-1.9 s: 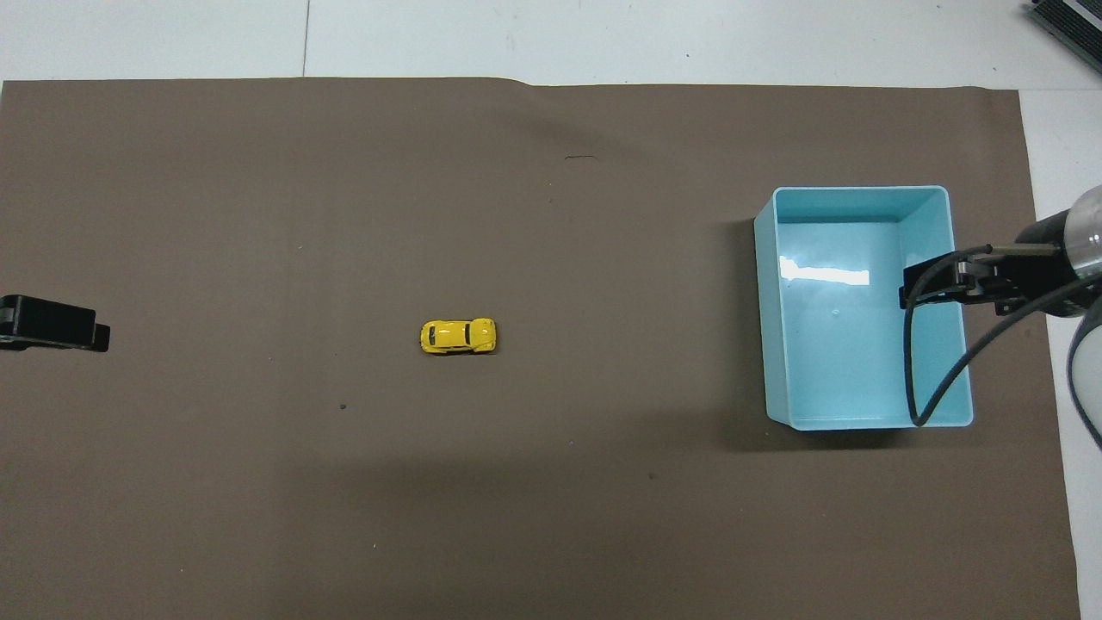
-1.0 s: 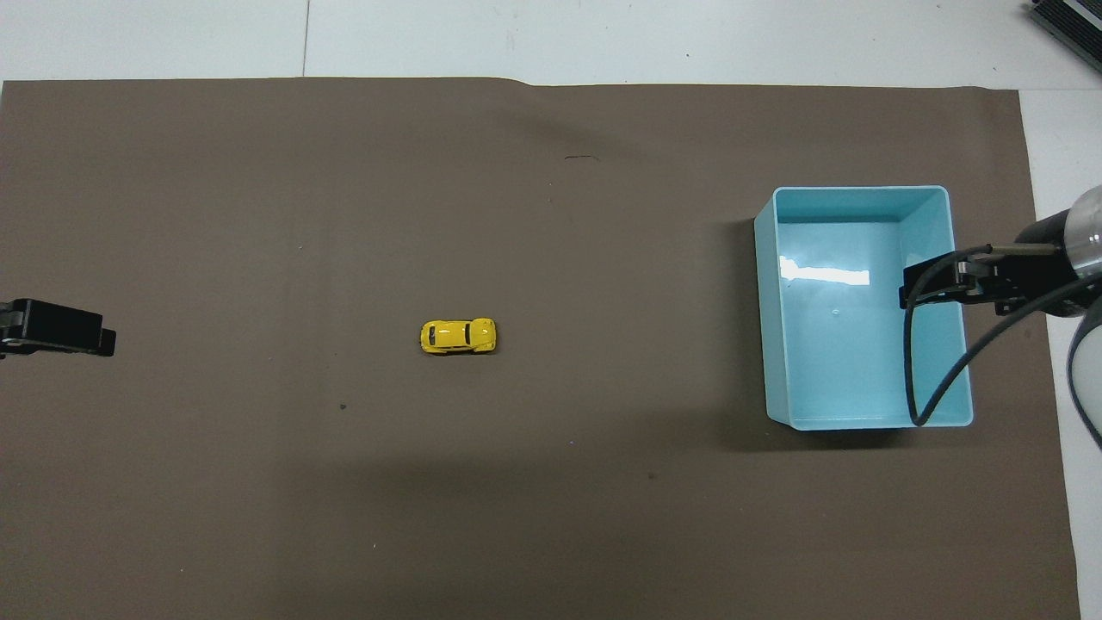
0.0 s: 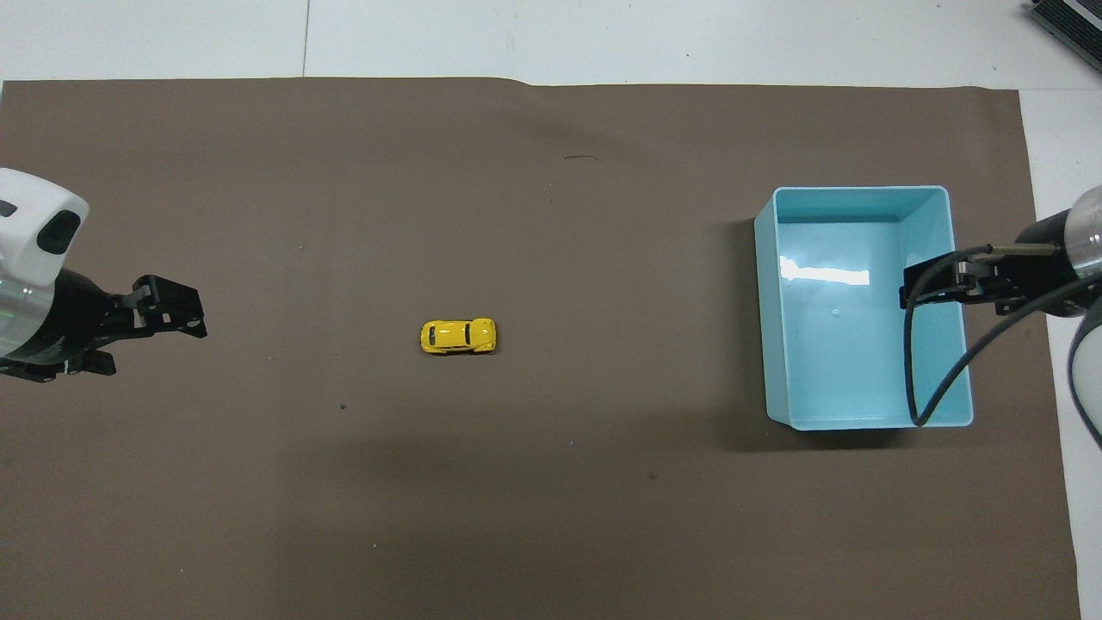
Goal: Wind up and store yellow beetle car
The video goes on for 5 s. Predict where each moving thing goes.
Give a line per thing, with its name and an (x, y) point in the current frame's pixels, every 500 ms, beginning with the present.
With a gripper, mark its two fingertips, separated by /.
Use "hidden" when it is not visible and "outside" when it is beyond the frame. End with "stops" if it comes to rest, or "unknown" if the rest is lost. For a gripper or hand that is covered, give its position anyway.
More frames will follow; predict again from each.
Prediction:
robot's left gripper: (192, 327)/(105, 362) (212, 312)/(140, 365) (242, 285)/(204, 360) (310, 261)/(311, 337) (377, 258)/(393, 324) (443, 287)/(457, 347) (454, 307)/(468, 366) (447, 311)/(460, 361) (456, 320)/(461, 346) (453, 320)/(458, 346) (414, 317)/(420, 342)

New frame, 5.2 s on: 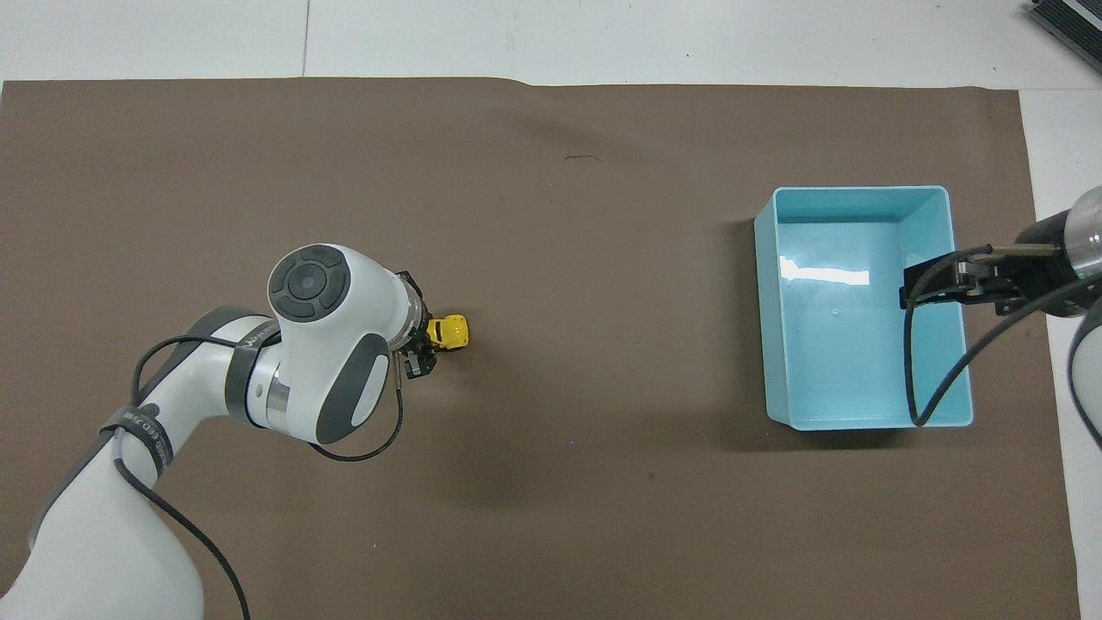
yellow beetle toy car: (430, 334) (391, 331) (416, 326) (533, 305) (716, 268) stops
robot's left gripper: (397, 315)/(404, 341) (379, 314)/(385, 339) (367, 283)/(381, 341) (366, 273)/(379, 332) (361, 250)/(365, 313) (360, 238)/(346, 304) (320, 227)/(286, 292) (294, 244)/(231, 287) (247, 272)/(169, 290) (196, 286)/(104, 292) (172, 308)/(73, 310)
robot's right gripper: (997, 303)/(908, 299) (997, 303)/(908, 299) (997, 303)/(908, 299) (997, 303)/(908, 299) (997, 303)/(908, 299) (997, 303)/(908, 299) (997, 303)/(908, 298) (996, 301)/(907, 300) (965, 300)/(875, 295) (940, 321)/(858, 279) (913, 326)/(847, 260)

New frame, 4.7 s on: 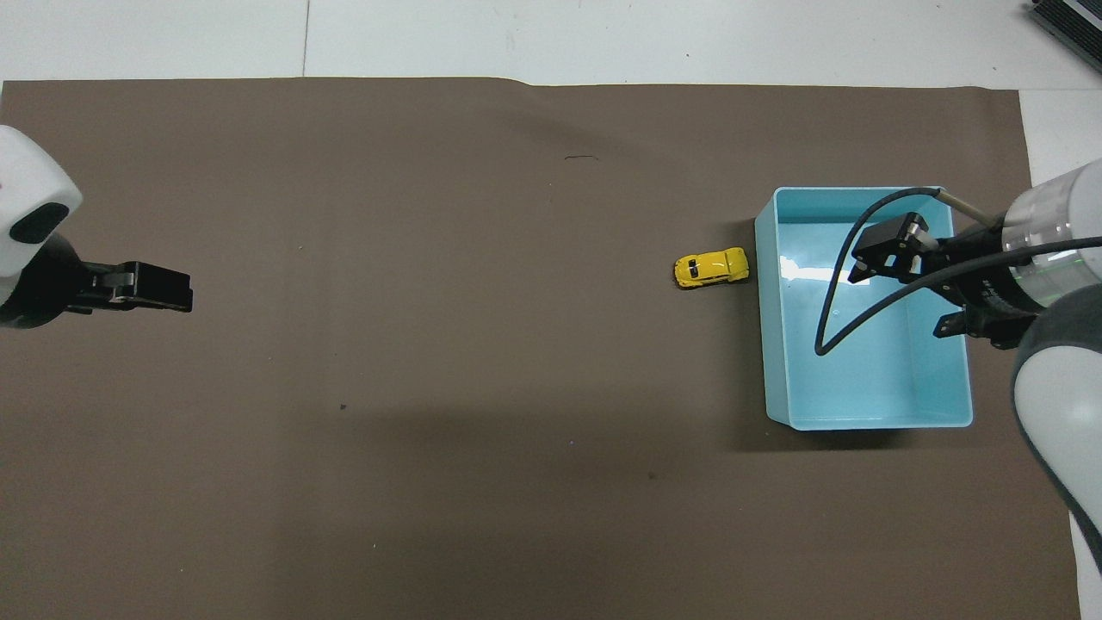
robot's left gripper: (175, 306)/(77, 308) (172, 308)/(73, 309) (136, 322)/(34, 318) (125, 324)/(21, 319) (125, 324)/(21, 319) (125, 324)/(21, 319) (125, 324)/(22, 320) (98, 323)/outside (115, 325)/(11, 319) stops
robot's right gripper: (933, 325)/(858, 271) (889, 332)/(835, 256) (813, 318)/(783, 240) (769, 300)/(748, 230) (753, 295)/(744, 229) (728, 294)/(718, 233) (726, 299)/(707, 244) (725, 306)/(708, 251) (705, 298)/(695, 272) (698, 289)/(687, 261) (711, 290)/(693, 261)

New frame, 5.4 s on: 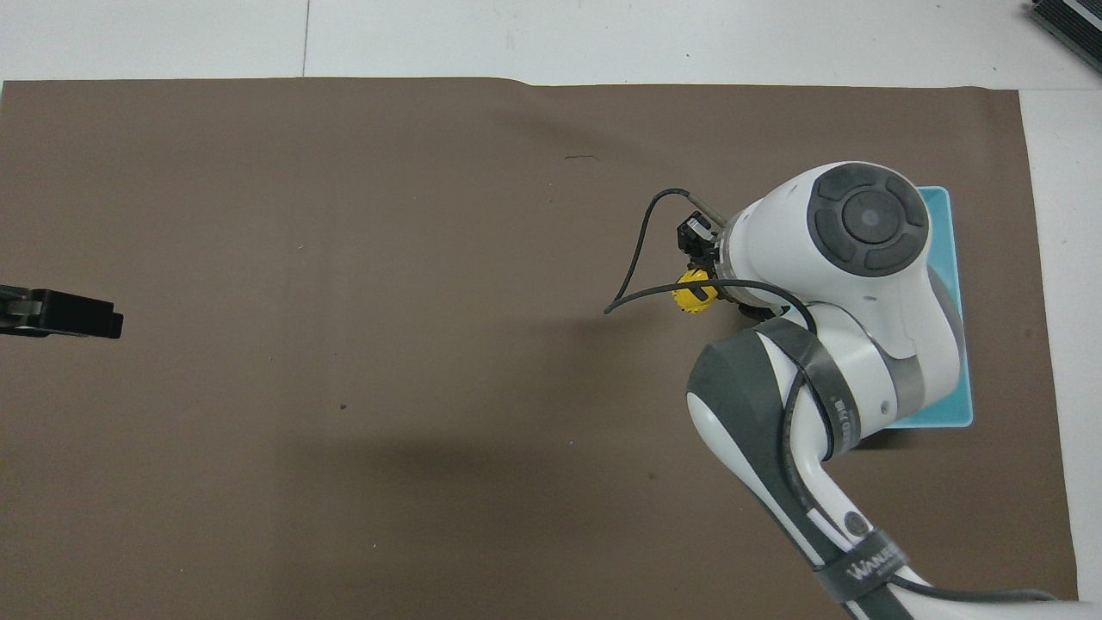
yellow beetle toy car: (715, 279) (735, 298) (802, 295) (866, 297) (886, 300) (877, 311) (860, 325) (849, 329) (841, 331) stops
robot's right gripper: (723, 290)/(698, 265) (754, 310)/(721, 293) (821, 304)/(785, 297) (886, 299)/(849, 298) (906, 307)/(869, 307) (888, 319)/(854, 320) (872, 330)/(840, 330) (855, 333)/(825, 333) (852, 333)/(823, 332) (872, 332)/(813, 331) (900, 316)/(834, 315)

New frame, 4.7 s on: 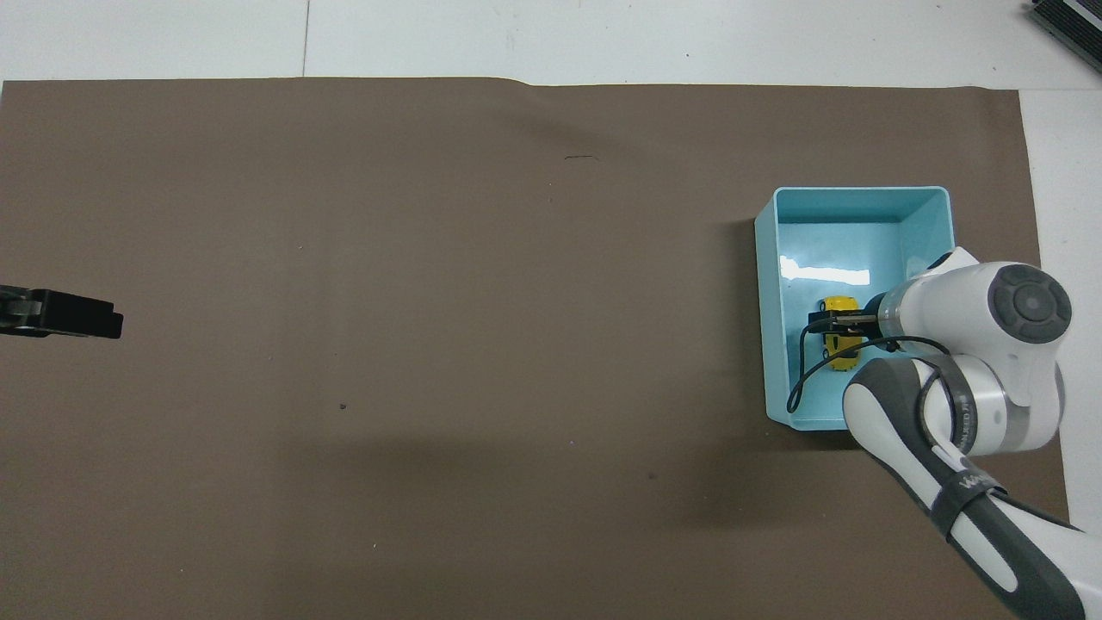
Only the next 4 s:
robot's right gripper: (877, 327)/(816, 326) (914, 308)/(846, 307) (958, 285)/(880, 284) (1004, 280)/(916, 277) (1019, 279)/(930, 276) (1021, 274)/(933, 270) (1046, 290)/(953, 286) (1048, 300)/(956, 297) (1056, 302)/(962, 300)

